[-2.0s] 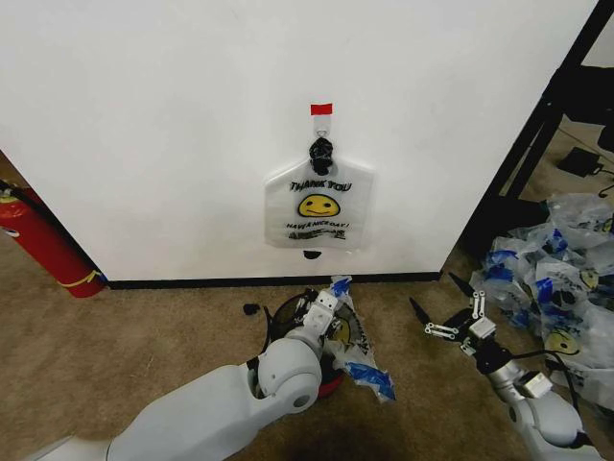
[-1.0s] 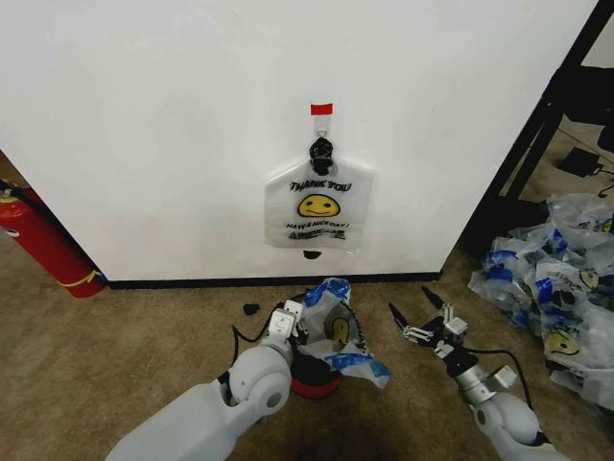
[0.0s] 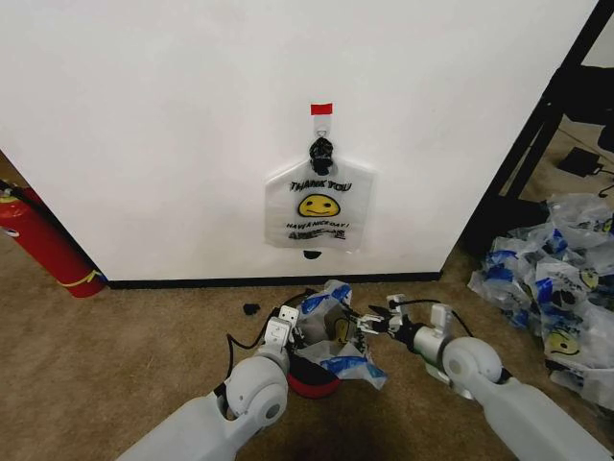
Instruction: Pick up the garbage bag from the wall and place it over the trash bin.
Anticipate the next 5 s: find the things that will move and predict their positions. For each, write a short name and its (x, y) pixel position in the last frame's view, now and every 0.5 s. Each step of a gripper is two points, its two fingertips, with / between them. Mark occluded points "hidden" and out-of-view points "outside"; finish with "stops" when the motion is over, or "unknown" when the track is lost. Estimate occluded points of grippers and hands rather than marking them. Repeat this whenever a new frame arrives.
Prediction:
clear smiley plastic bag with blue handles: (336, 334) (336, 334) (334, 335) (332, 335) (337, 329) (337, 330) (340, 332) (349, 327) (352, 328) (350, 334) (349, 341)
red and black trash bin: (315, 344) (314, 344) (311, 344) (307, 344) (321, 322) (332, 317) (340, 319) (347, 311) (350, 311) (347, 316) (343, 321)
robot's left gripper: (294, 320)/(294, 320) (295, 320)/(295, 320) (294, 319)/(294, 319) (300, 324)/(301, 324) (293, 308)/(293, 308) (277, 302)/(277, 302) (281, 297)/(282, 297) (286, 294)/(299, 301) (294, 287)/(327, 314) (304, 283)/(333, 319) (310, 295)/(323, 311)
robot's right gripper: (367, 306)/(345, 310) (358, 310)/(333, 316) (353, 322)/(334, 326) (338, 317)/(333, 317) (349, 298)/(348, 298) (373, 296)/(373, 296) (378, 298)/(378, 298) (387, 281)/(387, 281) (391, 281)/(391, 282) (376, 291)/(376, 291) (373, 286)/(373, 287)

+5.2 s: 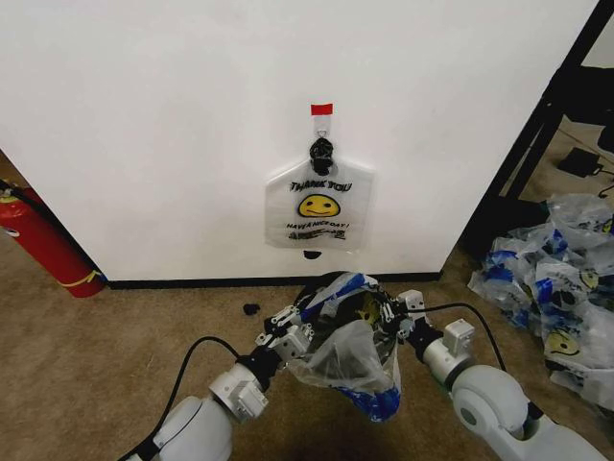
clear smiley plastic bag with blue handles: (348, 344) (348, 348) (362, 342) (362, 329) (359, 317) (357, 304) (354, 292) (347, 291) (344, 290) (343, 284) (344, 274)
red and black trash bin: (342, 323) (341, 328) (353, 351) (349, 337) (347, 323) (347, 311) (346, 299) (342, 297) (339, 295) (340, 289) (348, 272)
robot's left gripper: (313, 295)/(321, 304) (316, 297)/(317, 297) (301, 286)/(301, 286) (302, 302)/(302, 302) (292, 274)/(303, 280) (237, 256)/(270, 258) (283, 307)/(326, 313) (311, 309)/(350, 317) (310, 306)/(325, 309) (316, 306)/(316, 306) (280, 301)/(281, 301)
robot's right gripper: (373, 289)/(373, 289) (370, 296)/(370, 296) (378, 302)/(378, 303) (382, 288)/(382, 288) (382, 277)/(382, 277) (380, 287)/(380, 287) (390, 286)/(390, 286) (383, 288)/(383, 288) (382, 285)/(381, 285) (381, 280)/(381, 279) (390, 270)/(390, 270)

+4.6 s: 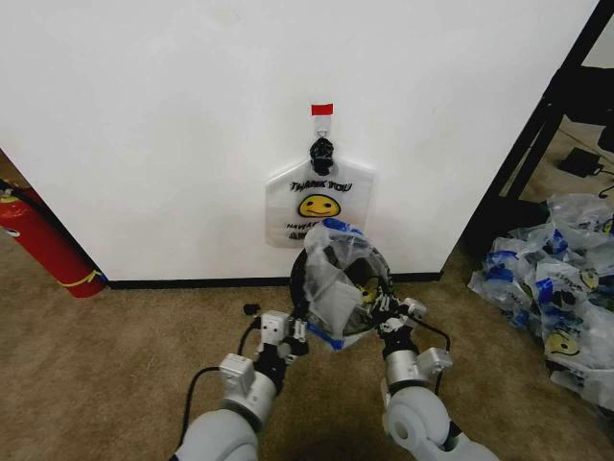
clear smiley plastic bag with blue handles: (344, 282) (343, 272) (337, 275) (331, 280) (329, 292) (326, 305) (324, 318) (323, 320) (323, 320) (326, 325) (333, 332)
red and black trash bin: (342, 287) (350, 268) (345, 275) (340, 284) (336, 297) (331, 308) (326, 319) (324, 319) (324, 318) (326, 321) (330, 326)
robot's left gripper: (309, 304)/(309, 304) (281, 306)/(281, 306) (277, 311)/(277, 311) (265, 291)/(265, 291) (265, 306)/(265, 306) (257, 301)/(274, 308) (272, 277)/(313, 301) (282, 282)/(300, 298) (290, 290)/(291, 290) (287, 285)/(287, 285) (286, 298)/(286, 298)
robot's right gripper: (382, 278)/(382, 278) (390, 268)/(390, 268) (385, 270)/(385, 270) (379, 278)/(378, 278) (376, 279)/(376, 280) (390, 271)/(390, 271) (373, 298)/(373, 298) (358, 296)/(358, 296) (360, 294)/(360, 294) (356, 300)/(356, 300) (373, 290)/(373, 290)

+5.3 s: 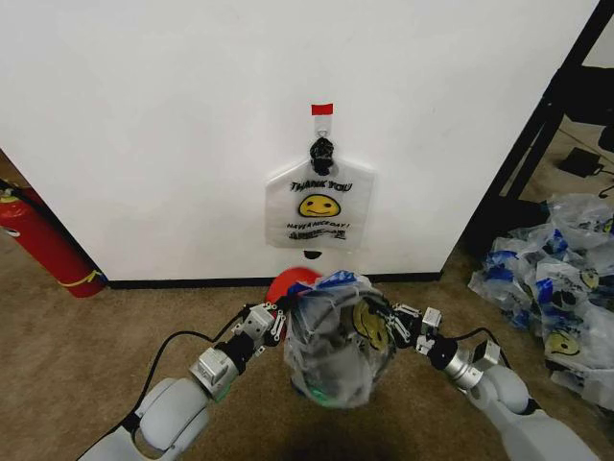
clear smiley plastic bag with blue handles: (338, 338) (338, 334) (331, 318) (321, 307) (302, 301) (296, 296) (283, 302) (270, 310) (266, 316) (267, 321) (257, 329)
red and black trash bin: (332, 331) (332, 328) (329, 316) (322, 309) (306, 303) (301, 294) (287, 301) (275, 308) (272, 314) (272, 319) (263, 324)
robot's left gripper: (292, 294)/(292, 294) (290, 289)/(300, 298) (251, 269)/(283, 289) (278, 298)/(312, 310) (290, 306)/(302, 307) (299, 312)/(299, 312) (298, 307)/(298, 307) (271, 297)/(271, 297) (270, 287)/(270, 287) (261, 293)/(261, 293) (272, 287)/(272, 287)
robot's right gripper: (370, 296)/(370, 297) (370, 294)/(370, 294) (377, 294)/(377, 294) (361, 295)/(361, 295) (346, 288)/(346, 288) (338, 280)/(338, 280) (329, 284)/(328, 284) (316, 296)/(316, 296) (310, 302)/(309, 302) (318, 300)/(318, 300) (307, 310)/(307, 310)

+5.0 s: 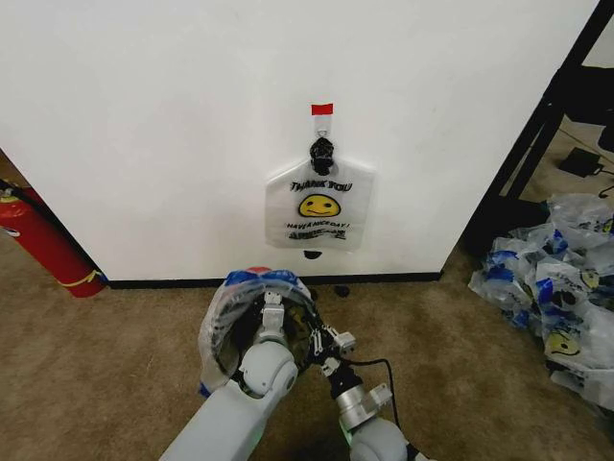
clear smiley plastic bag with blue handles: (257, 329) (262, 325) (260, 329) (264, 326) (276, 315) (289, 304) (302, 294) (315, 283) (317, 279) stops
red and black trash bin: (263, 324) (267, 321) (262, 324) (265, 322) (278, 313) (291, 303) (303, 294) (316, 284) (319, 280) (322, 279) (324, 279)
robot's left gripper: (272, 287)/(272, 287) (258, 291)/(258, 291) (274, 290)/(274, 290) (260, 290)/(260, 290) (284, 295)/(285, 295) (292, 309)/(305, 313) (252, 286)/(289, 296) (256, 302)/(275, 306) (267, 305)/(267, 305) (262, 304)/(262, 304) (259, 306)/(259, 306)
robot's right gripper: (307, 310)/(307, 310) (311, 307)/(311, 307) (301, 315)/(300, 315) (310, 308)/(310, 308) (315, 303)/(315, 303) (342, 285)/(342, 285) (346, 280)/(346, 280) (356, 272)/(356, 272) (359, 268)/(359, 268) (363, 270)/(363, 270) (363, 272)/(363, 272)

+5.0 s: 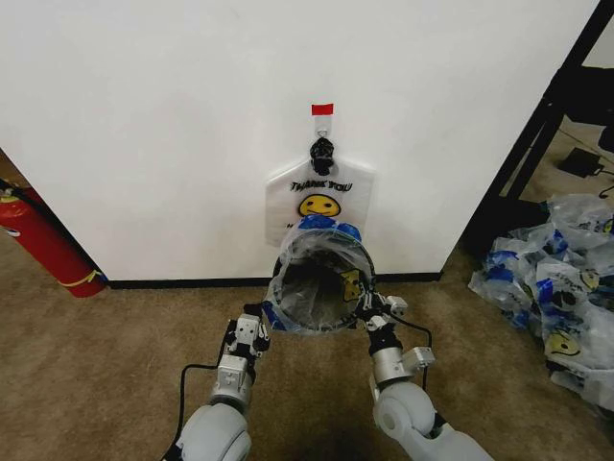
clear smiley plastic bag with blue handles: (319, 276) (326, 271) (325, 273) (320, 275) (320, 276) (320, 282) (325, 278) (327, 278) (326, 295) (325, 313) (326, 317)
red and black trash bin: (324, 279) (331, 273) (330, 276) (325, 278) (326, 280) (325, 287) (331, 281) (331, 278) (329, 291) (327, 305) (326, 306)
robot's left gripper: (259, 306)/(259, 306) (255, 315)/(272, 319) (246, 309)/(283, 316) (255, 307)/(276, 311) (261, 305)/(261, 305) (266, 310)/(266, 310) (254, 319)/(263, 321) (283, 310)/(312, 326) (253, 271)/(292, 292) (274, 258)/(310, 273) (289, 269)/(303, 274)
robot's right gripper: (363, 272)/(363, 272) (370, 265)/(370, 265) (368, 268)/(368, 268) (365, 269)/(364, 269) (365, 274)/(365, 274) (362, 282)/(362, 282) (366, 276)/(366, 276) (370, 274)/(370, 274) (377, 272)/(377, 272) (363, 286)/(363, 286) (363, 284)/(363, 284)

